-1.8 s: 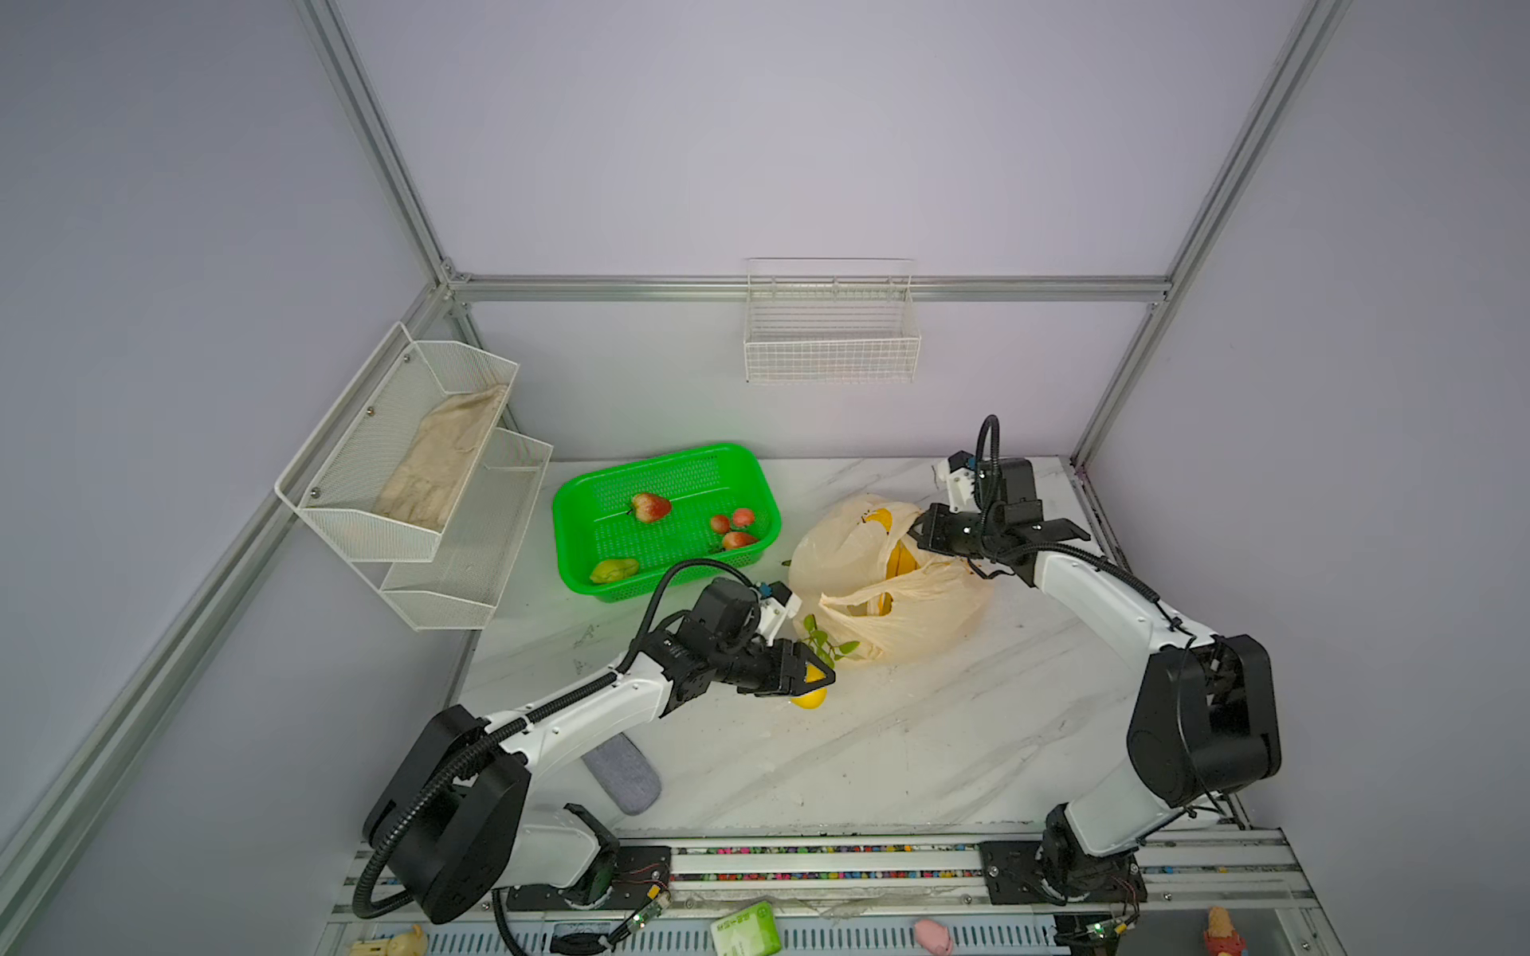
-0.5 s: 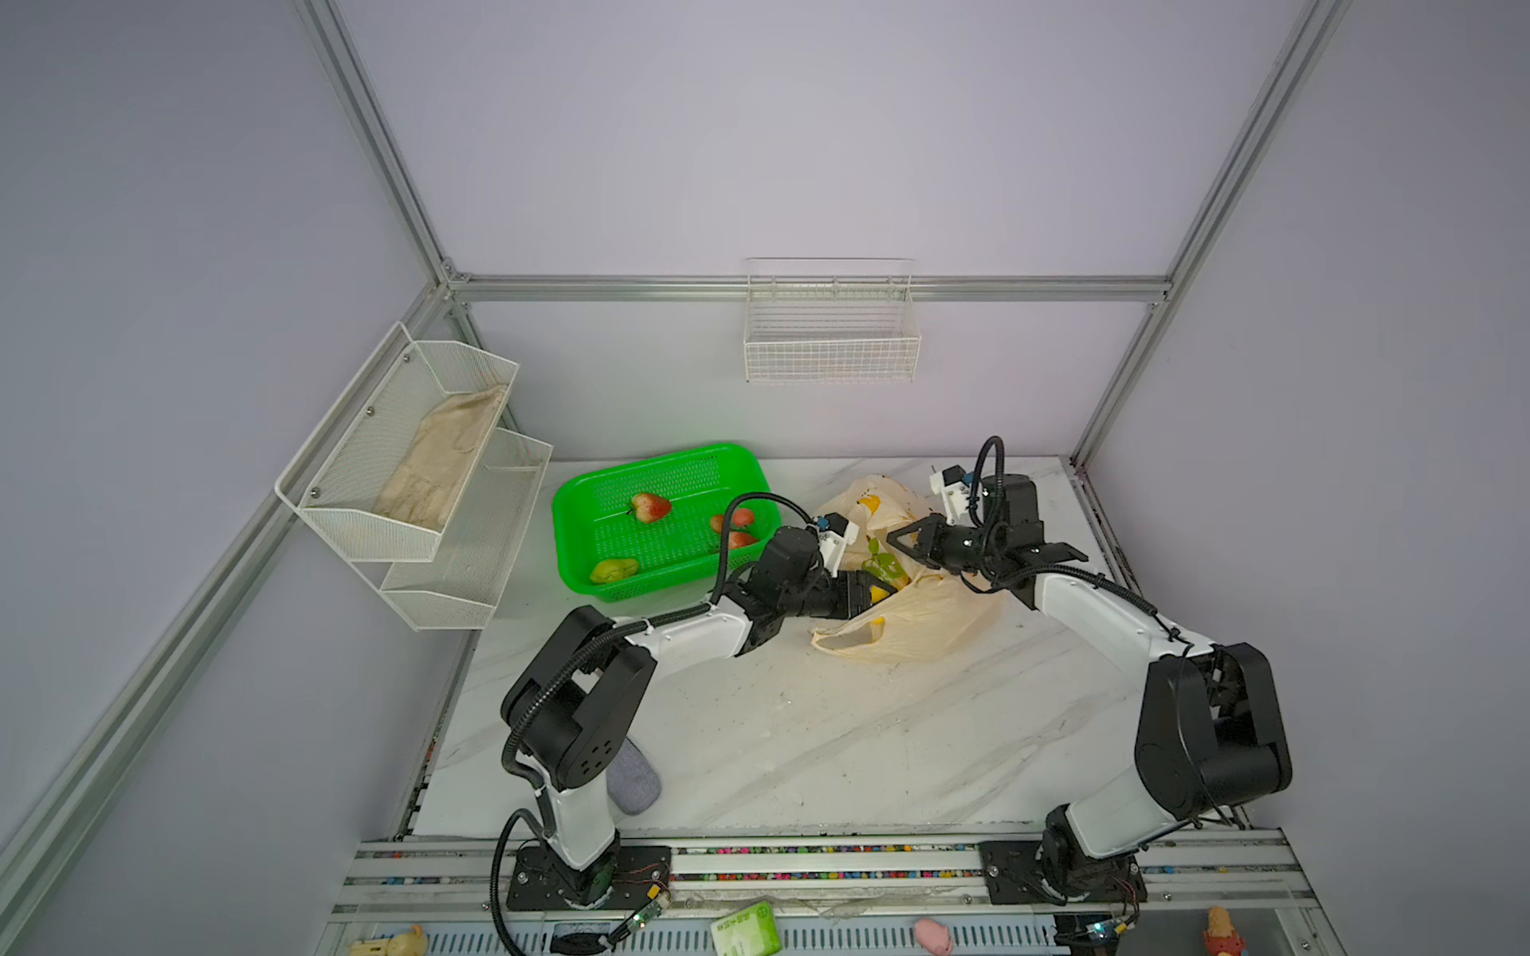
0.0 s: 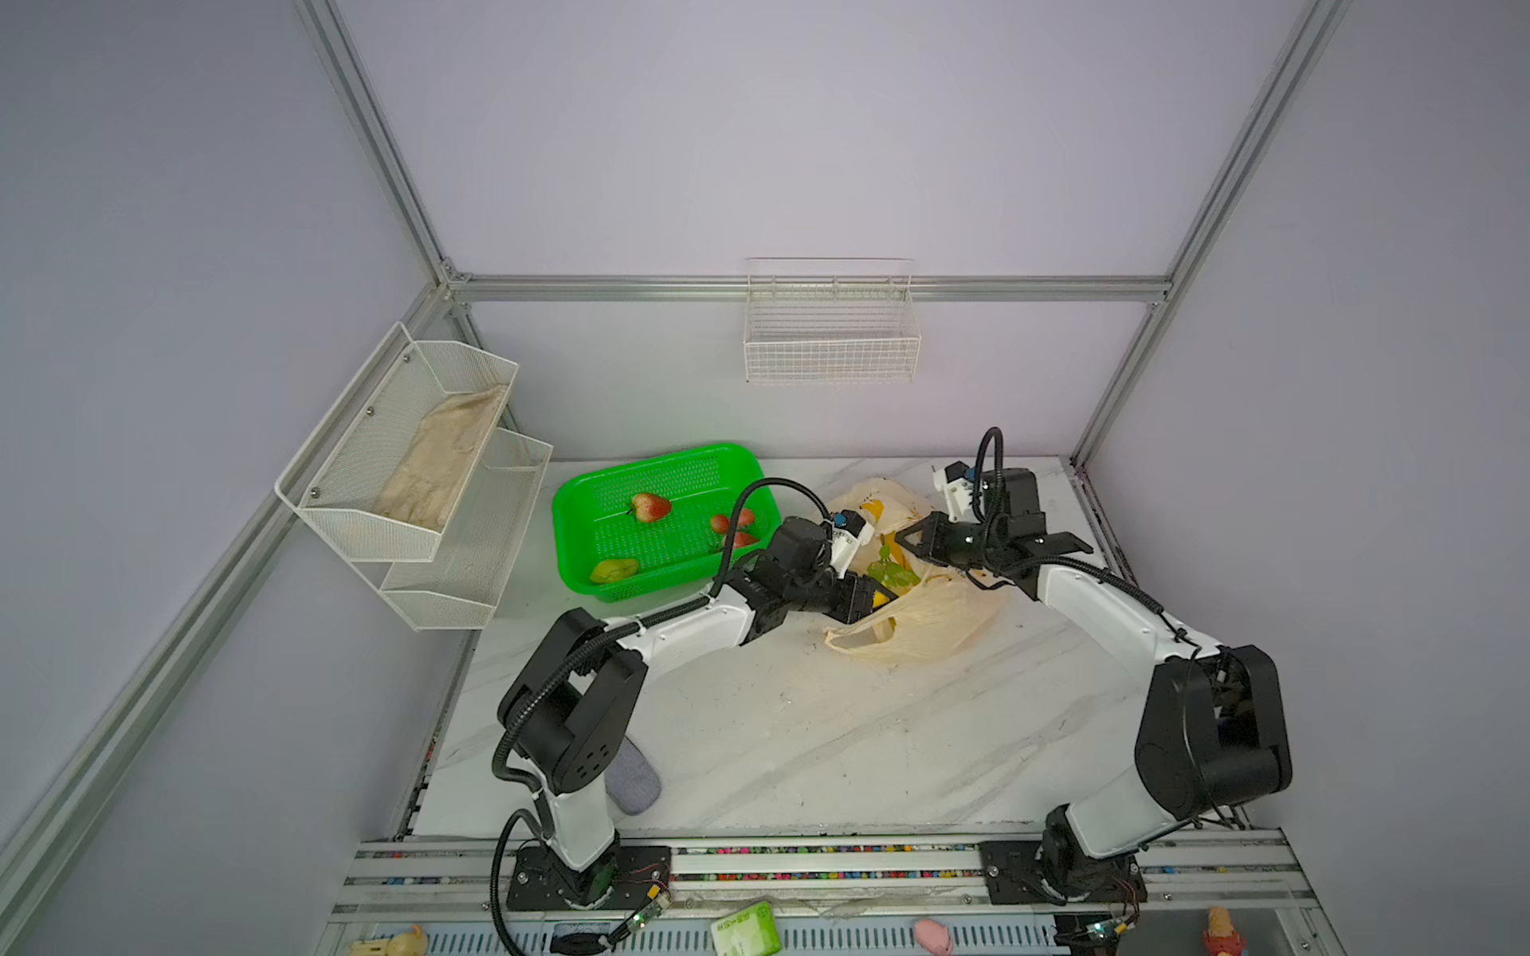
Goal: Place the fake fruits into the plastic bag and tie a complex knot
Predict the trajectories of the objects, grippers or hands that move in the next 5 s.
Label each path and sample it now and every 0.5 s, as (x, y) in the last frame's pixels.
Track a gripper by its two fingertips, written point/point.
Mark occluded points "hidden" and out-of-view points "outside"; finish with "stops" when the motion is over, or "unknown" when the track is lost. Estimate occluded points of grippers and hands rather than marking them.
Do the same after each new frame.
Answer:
yellow fruit with green leaves: (887, 578) (882, 559) hidden hidden hidden hidden (858, 588) (863, 590) (911, 547) hidden (887, 605)
robot's left gripper: (872, 591)/(894, 600) (868, 566)/(890, 572) (867, 583)/(889, 588) (863, 601)/(887, 607) (836, 596)/(870, 604) (803, 551)/(841, 559) (811, 604)/(842, 604) (829, 614)/(833, 614) (873, 556)/(874, 556) (831, 570)/(832, 571) (848, 567)/(848, 567)
robot's right gripper: (898, 537)/(899, 537) (892, 538)/(893, 539) (890, 518)/(891, 519) (887, 514)/(887, 515) (888, 518)/(889, 519) (895, 523)/(896, 523) (894, 527)/(895, 527) (900, 528)/(901, 528) (952, 485)/(953, 485) stops

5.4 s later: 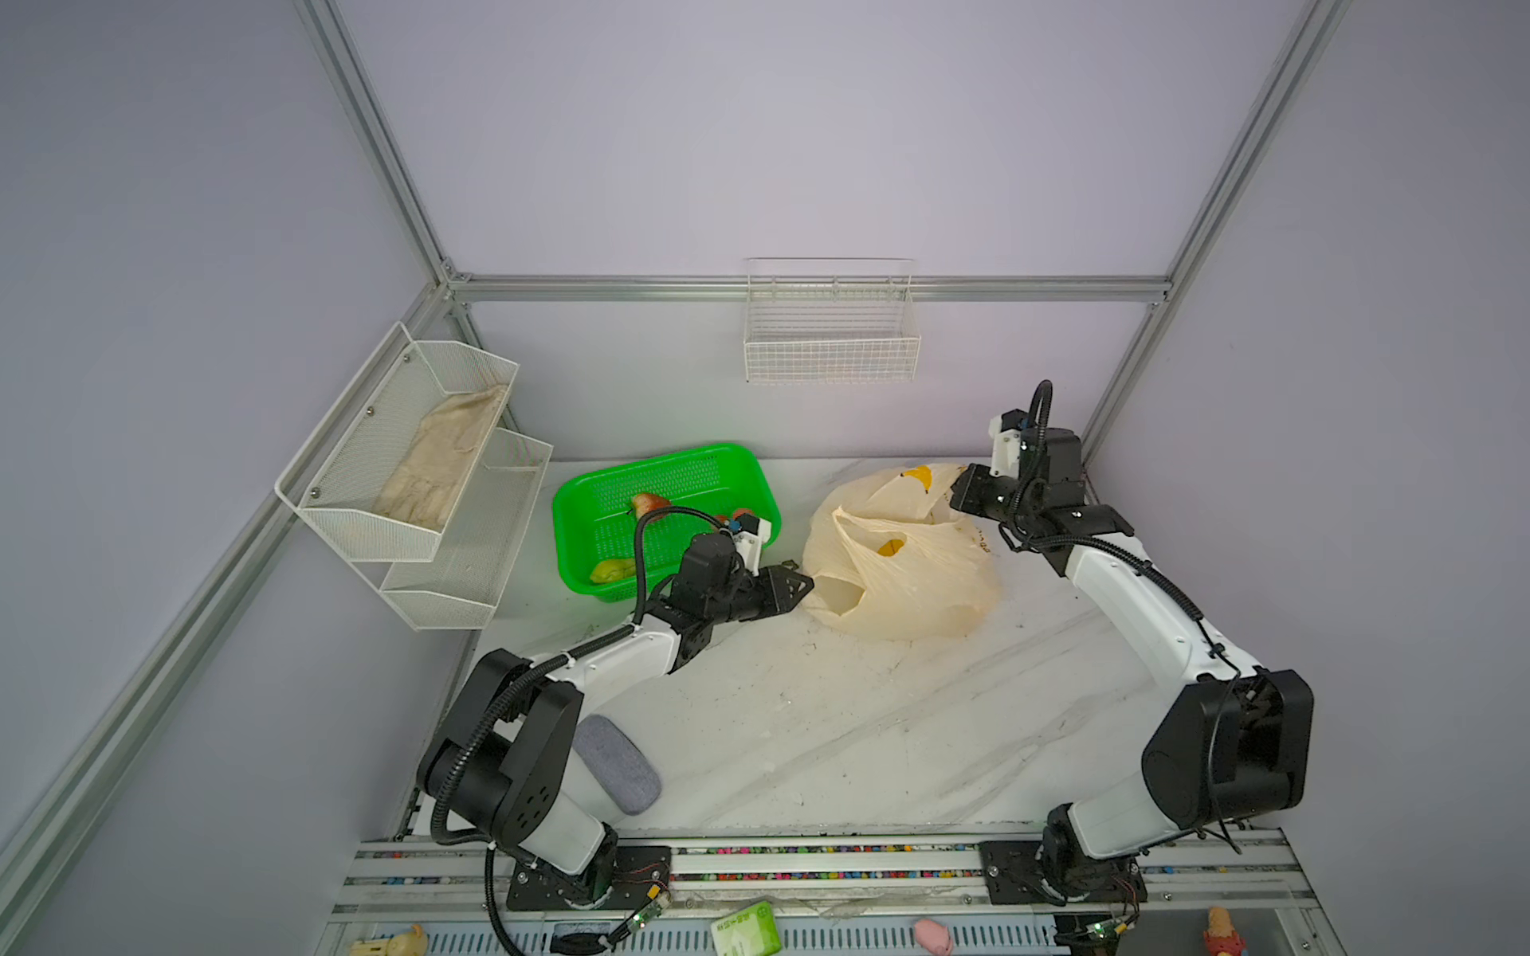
red fake strawberry: (650, 507) (650, 507) hidden (653, 507) (660, 509) (688, 479) (815, 525) (888, 596) (888, 643) (889, 639) (891, 624)
robot's left gripper: (802, 586)/(812, 583) (670, 543)/(710, 531) (621, 518)/(662, 500) (635, 507)/(665, 492) (646, 505)/(666, 495) (647, 468)/(669, 458) (788, 502)/(812, 501) (895, 573)/(917, 581) (881, 614)/(903, 624) (877, 614)/(899, 627) (871, 598)/(906, 621)
robot's right gripper: (952, 479)/(953, 480) (938, 486)/(939, 487) (932, 485)/(933, 485) stops

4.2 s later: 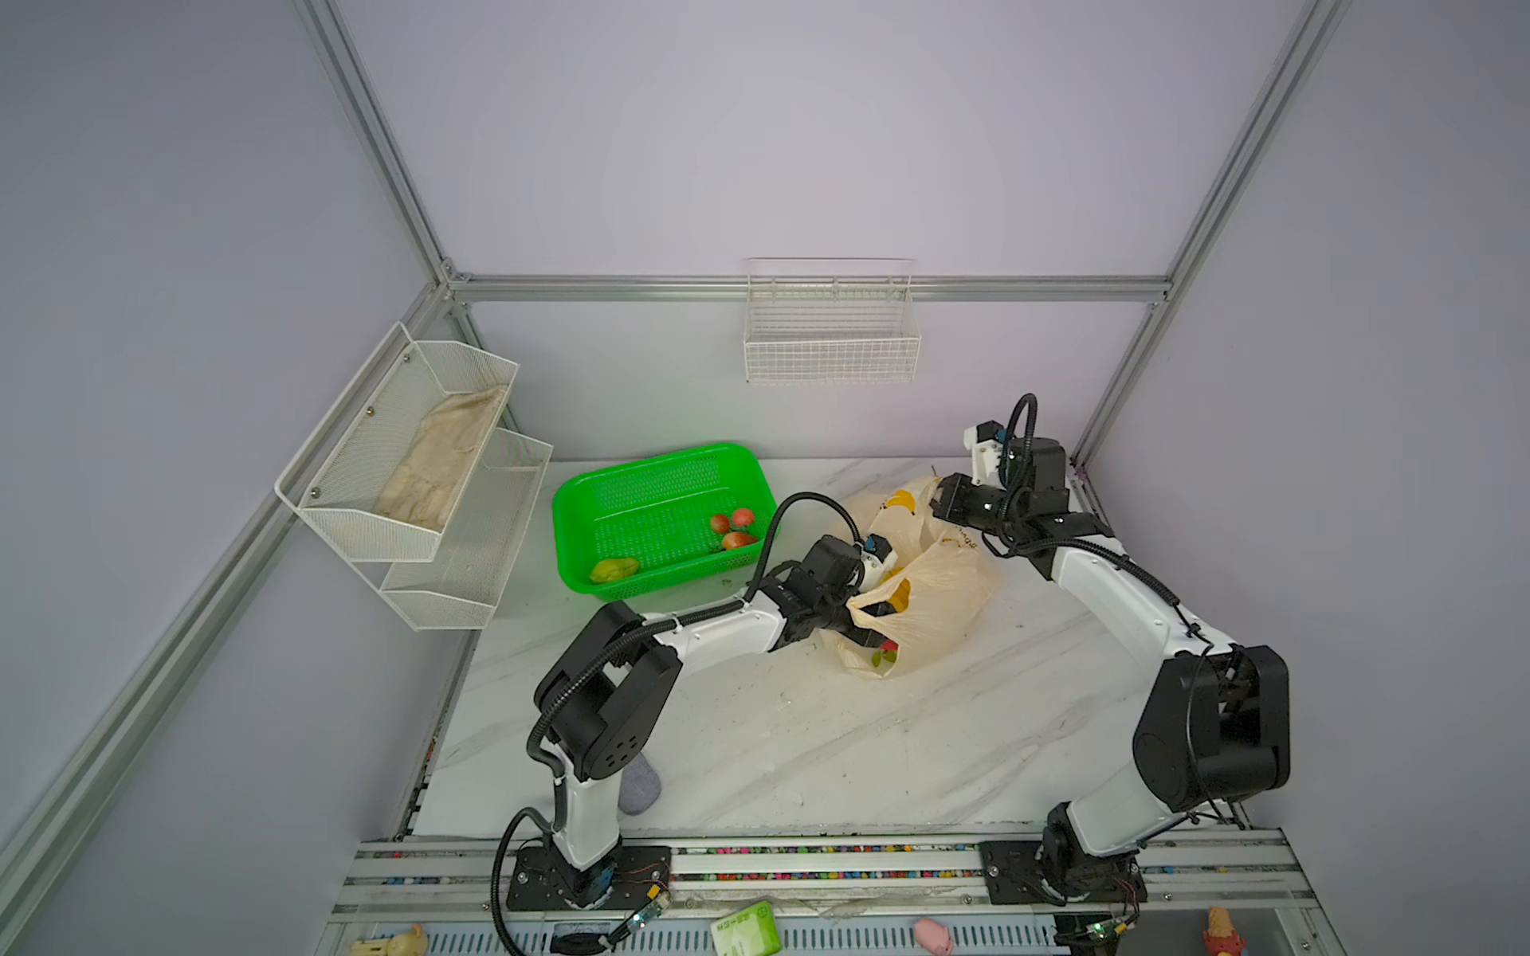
red fake strawberry: (887, 648) (890, 633) (892, 618) (891, 607) (887, 614) hidden hidden hidden hidden hidden hidden
robot's left gripper: (879, 613)/(901, 625) (873, 611)/(902, 629) (872, 574)/(909, 598) (836, 608)/(874, 619) (836, 640)/(857, 646) (862, 595)/(863, 595) (843, 574)/(845, 574) (762, 572)/(793, 574) (642, 526)/(684, 518) (587, 535)/(636, 530) (593, 558)/(642, 554)
robot's right gripper: (922, 489)/(923, 490) (923, 489)/(924, 489) (924, 489)/(925, 489) (924, 491)/(925, 491) (924, 491)/(925, 491) (948, 486)/(949, 486) (962, 480)/(963, 481) (951, 478)/(952, 478) stops

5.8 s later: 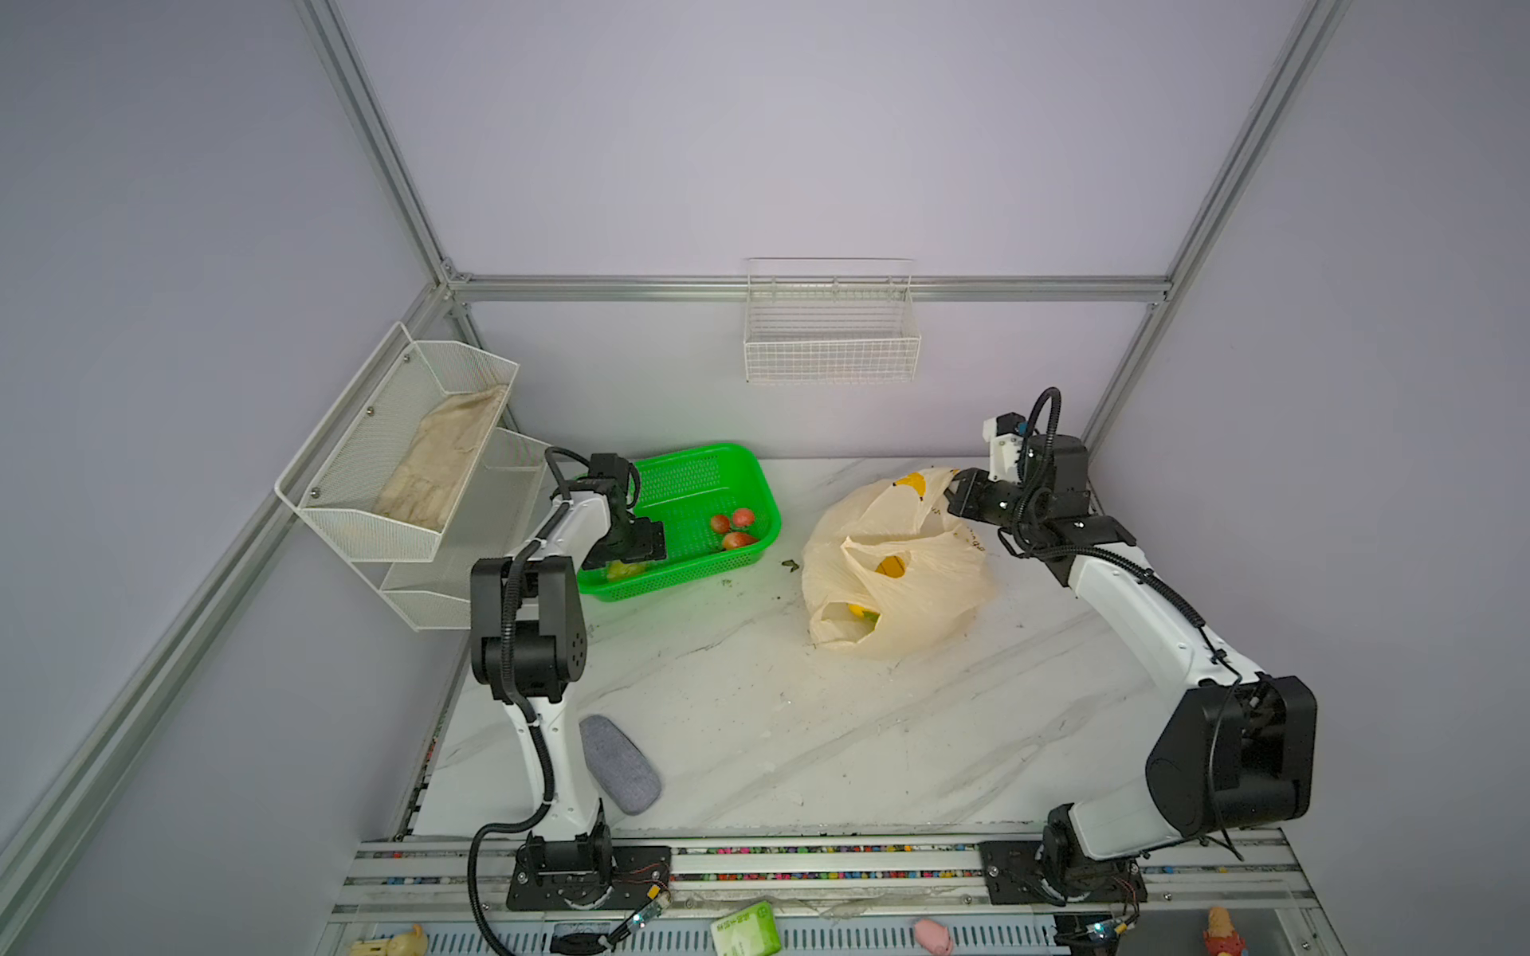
green fake pear: (619, 566) hidden (631, 559) (740, 493) (878, 570) (898, 631) hidden (873, 648) stops
robot's left gripper: (609, 561)/(659, 554) (616, 580)/(656, 576) (619, 555)/(651, 549) (732, 504)/(764, 506) (872, 580)/(899, 592) (911, 608)/(936, 625) (900, 621)/(925, 641) (886, 606)/(919, 636) (869, 545)/(907, 575) (710, 501)/(755, 501) (701, 545)/(737, 537)

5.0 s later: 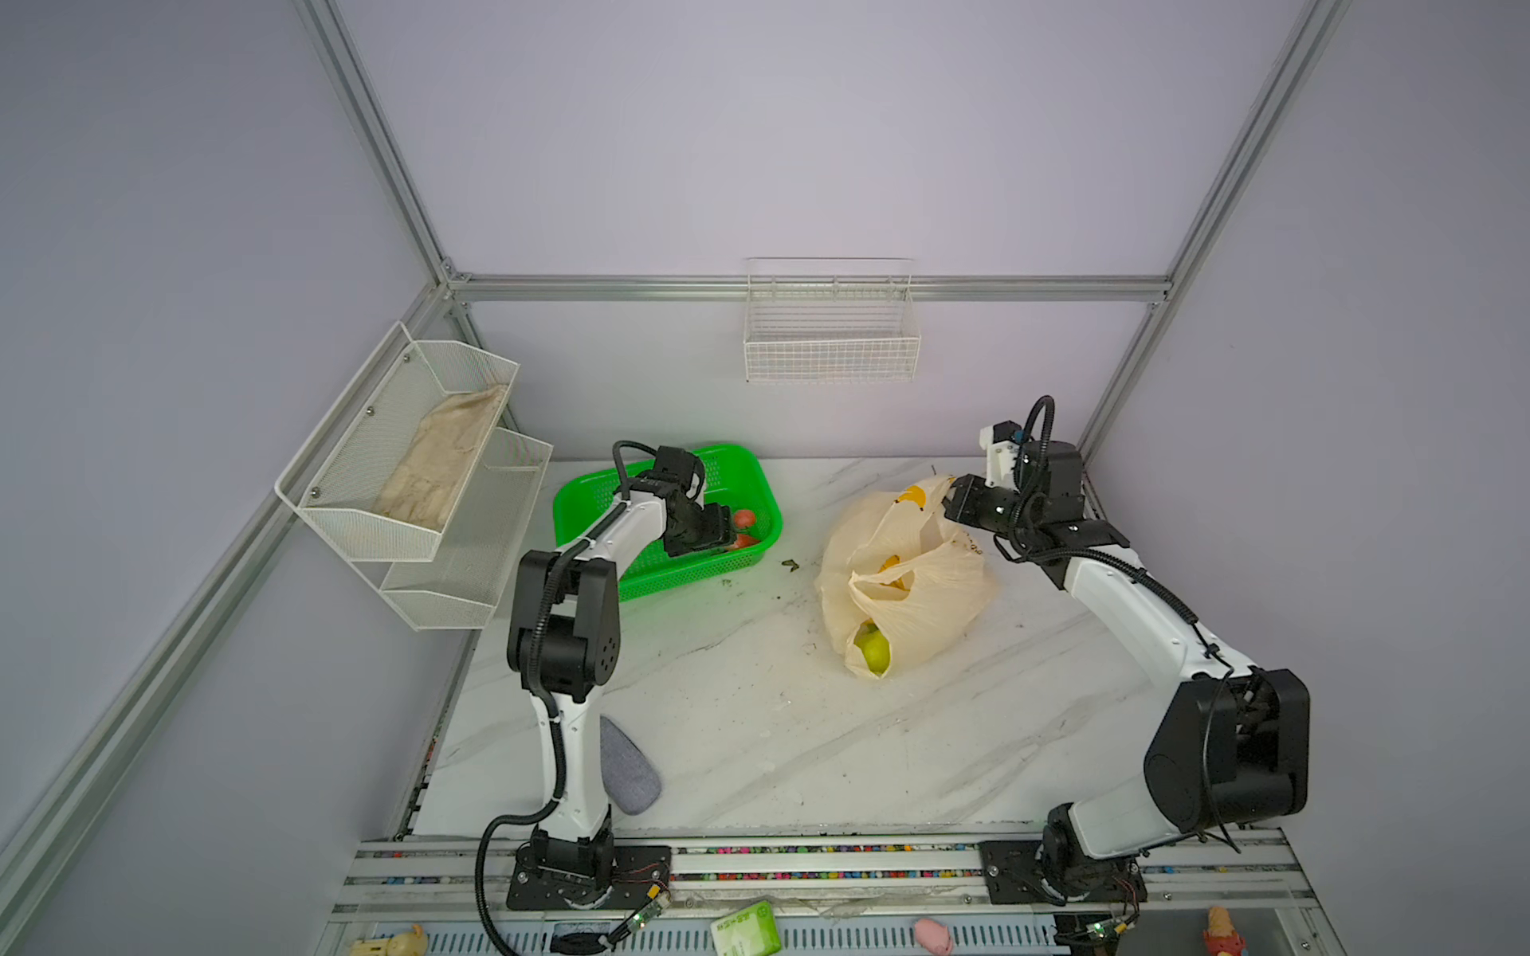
robot's left gripper: (701, 545)/(737, 537) (724, 553)/(756, 543) (734, 554)/(755, 547) (703, 511)/(724, 504) (702, 515)/(724, 507) (849, 565)/(872, 569) (887, 616)/(910, 625) (877, 611)/(914, 629) (848, 581)/(885, 597) (841, 639)/(871, 648) (863, 646)/(866, 647)

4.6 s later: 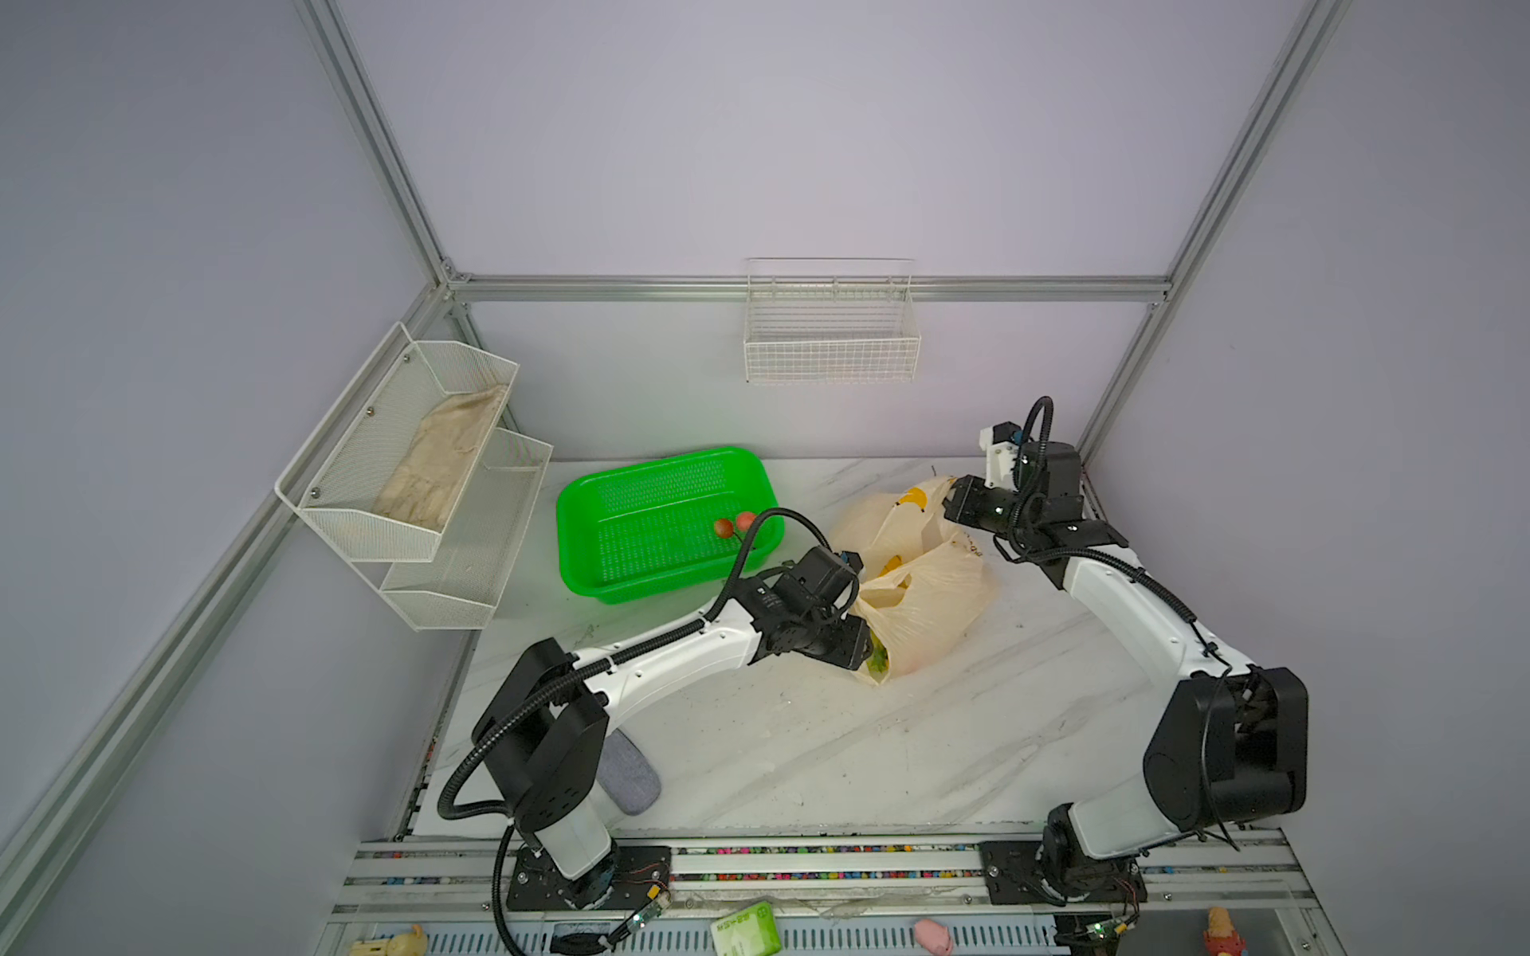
cream plastic bag with yellow prints: (911, 576) (911, 576) (885, 569) (860, 562) stops
robot's left gripper: (847, 644)/(872, 651) (865, 647)/(866, 647) (888, 596)/(889, 596) (872, 610)/(873, 610) (833, 619)/(834, 619) (829, 627)/(829, 627) (846, 604)/(847, 604) stops
robot's right gripper: (937, 489)/(938, 489) (939, 488)/(940, 488) (905, 449)/(906, 449) (849, 468)/(856, 469) (889, 438)/(924, 439) (878, 453)/(921, 450) (828, 452)/(863, 446) (867, 429)/(906, 426) (869, 549)/(895, 525) (829, 589)/(851, 565) (831, 585)/(836, 579)

